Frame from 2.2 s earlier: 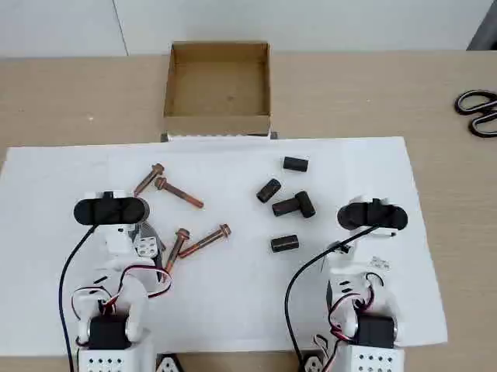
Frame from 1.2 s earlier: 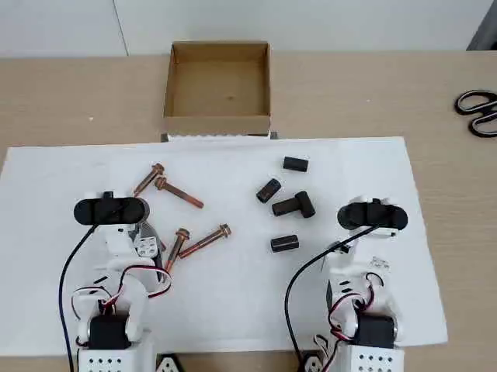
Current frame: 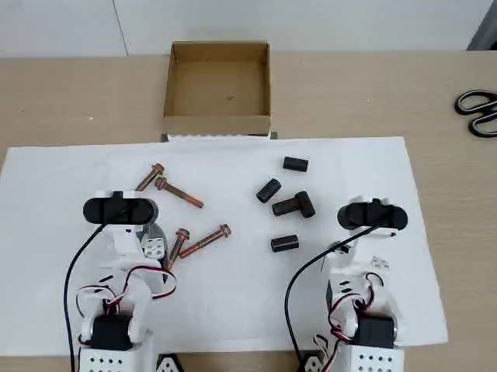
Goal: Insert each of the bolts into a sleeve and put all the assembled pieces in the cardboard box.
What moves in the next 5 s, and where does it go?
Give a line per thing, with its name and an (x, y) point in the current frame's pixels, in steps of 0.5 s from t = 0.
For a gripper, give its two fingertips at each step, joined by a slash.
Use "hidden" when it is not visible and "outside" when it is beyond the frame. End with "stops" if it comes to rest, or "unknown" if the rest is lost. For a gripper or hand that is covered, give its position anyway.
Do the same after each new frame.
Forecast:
left gripper: (139, 212)/(148, 212) (145, 206)/(153, 207) (120, 189)/(129, 189) (115, 192)/(123, 191) (121, 199)/(130, 198) (124, 205)/(133, 205) (129, 215)/(137, 217) (134, 222)/(143, 224) stops
right gripper: (349, 220)/(358, 220) (349, 220)/(358, 220) (349, 220)/(358, 220) (349, 220)/(357, 220) (352, 219)/(361, 219) (355, 205)/(364, 204) (343, 182)/(352, 179) (307, 174)/(322, 167) (293, 173)/(313, 159) (294, 172)/(314, 155) (296, 176)/(315, 156)

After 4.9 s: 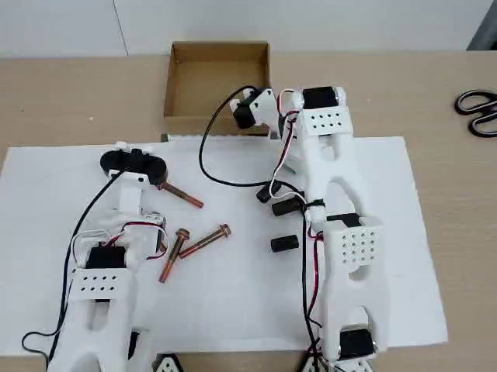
black cylindrical sleeve: hidden hidden hidden hidden hidden hidden (297, 161) hidden hidden (328, 157) (359, 200)
left gripper: (137, 220)/(146, 222) (137, 220)/(146, 222) (137, 220)/(146, 222) (137, 220)/(146, 222) (137, 220)/(146, 222) (137, 220)/(146, 222) (137, 220)/(146, 222) (137, 220)/(146, 222) (137, 220)/(146, 222) (138, 225)/(146, 226) (131, 208)/(140, 209)
right gripper: (295, 174)/(314, 155) (299, 176)/(318, 157) (299, 173)/(320, 157) (298, 172)/(319, 158) (296, 171)/(313, 157) (295, 168)/(309, 154) (292, 167)/(305, 153) (293, 167)/(303, 154) (297, 163)/(305, 150) (315, 160)/(324, 147) (356, 202)/(365, 189)

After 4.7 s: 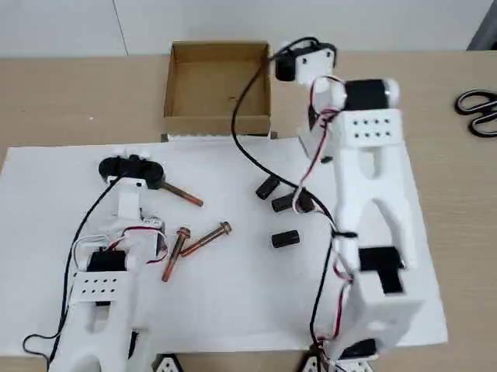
black cylindrical sleeve: (328, 157) (379, 229) (387, 241) (396, 254) (402, 263) (402, 263) (402, 263) hidden hidden hidden (313, 227)
copper-colored flange bolt: hidden (147, 181) (147, 181) (147, 181) (146, 182) (144, 183) (141, 186) (137, 194) (133, 202) (131, 205) (132, 201)
left gripper: (138, 228)/(147, 229) (126, 195)/(135, 196) (125, 185)/(140, 191) (124, 175)/(146, 186) (124, 168)/(150, 182) (132, 172)/(151, 182) (137, 176)/(150, 183) (132, 178)/(146, 184) (127, 181)/(141, 184) (123, 185)/(138, 185) (120, 194)/(137, 188)
right gripper: (326, 160)/(335, 147) (376, 230)/(386, 217) (383, 242)/(395, 230) (391, 254)/(403, 243) (397, 263)/(410, 253) (397, 263)/(410, 253) (395, 262)/(409, 252) (387, 252)/(402, 246) (380, 242)/(396, 240) (354, 232)/(371, 231) (301, 222)/(318, 218)

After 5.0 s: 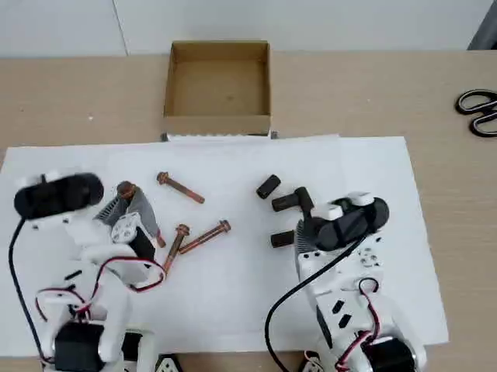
black cylindrical sleeve: (313, 227) (279, 225) (255, 231) (238, 242) (237, 242) hidden hidden hidden (232, 246) hidden hidden
copper-colored flange bolt: (132, 201) (155, 208) (175, 211) (195, 212) (206, 218) (213, 228) (220, 237) (226, 246) (231, 246) (250, 239) (286, 224)
left gripper: (120, 194)/(137, 188) (136, 199)/(155, 190) (154, 201)/(173, 191) (174, 200)/(192, 191) (183, 202)/(202, 194) (194, 213)/(214, 210) (205, 224)/(226, 225) (212, 228)/(236, 235) (197, 217)/(228, 227) (160, 206)/(181, 211) (137, 206)/(146, 206)
right gripper: (301, 222)/(318, 218) (268, 226)/(284, 218) (245, 233)/(261, 223) (228, 241)/(244, 231) (225, 239)/(243, 228) (226, 245)/(243, 233) (226, 250)/(243, 238) (226, 253)/(243, 241) (224, 249)/(241, 236) (241, 240)/(258, 229) (275, 224)/(292, 218)

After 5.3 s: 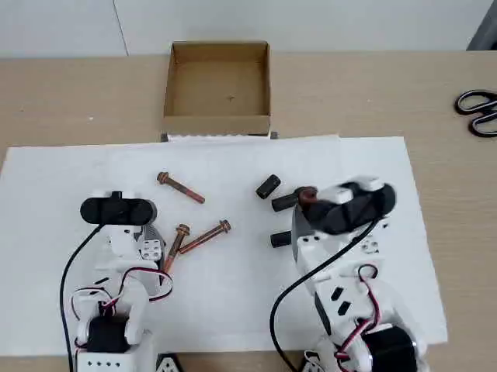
black cylindrical sleeve: (312, 209) (293, 142) hidden hidden hidden hidden hidden hidden (259, 93) stops
copper-colored flange bolt: (312, 208) (294, 141) hidden hidden hidden hidden hidden hidden (259, 93) stops
right gripper: (297, 206)/(315, 202) (281, 145)/(299, 140) (259, 93)/(276, 88) (243, 70)/(260, 64) (244, 84)/(264, 76) (245, 97)/(268, 88) (269, 149)/(290, 138) (282, 188)/(304, 177) (292, 201)/(314, 192) (295, 202)/(315, 193) (297, 202)/(314, 194)

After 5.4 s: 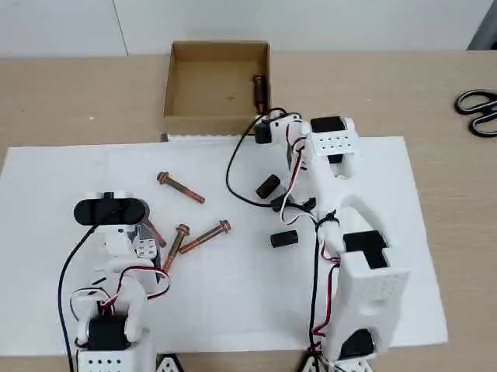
copper-colored flange bolt: (148, 224) (148, 224) (148, 224) (148, 224) (148, 224) (148, 224) (148, 224) (146, 225) (147, 223) (150, 216) (154, 209)
left gripper: (130, 215)/(139, 215) (130, 213)/(138, 213) (135, 209)/(144, 209) (123, 198)/(134, 196) (128, 219)/(144, 210) (127, 230)/(147, 216) (120, 228)/(143, 212) (122, 230)/(144, 214) (126, 226)/(147, 211) (133, 214)/(150, 203) (141, 202)/(153, 195)
right gripper: (300, 202)/(314, 195) (327, 188)/(342, 181) (362, 217)/(377, 211) (377, 247)/(392, 243) (394, 258)/(409, 256) (404, 265)/(420, 264) (405, 267)/(421, 265) (403, 265)/(418, 264) (399, 261)/(415, 260) (394, 253)/(410, 252) (389, 244)/(406, 244)

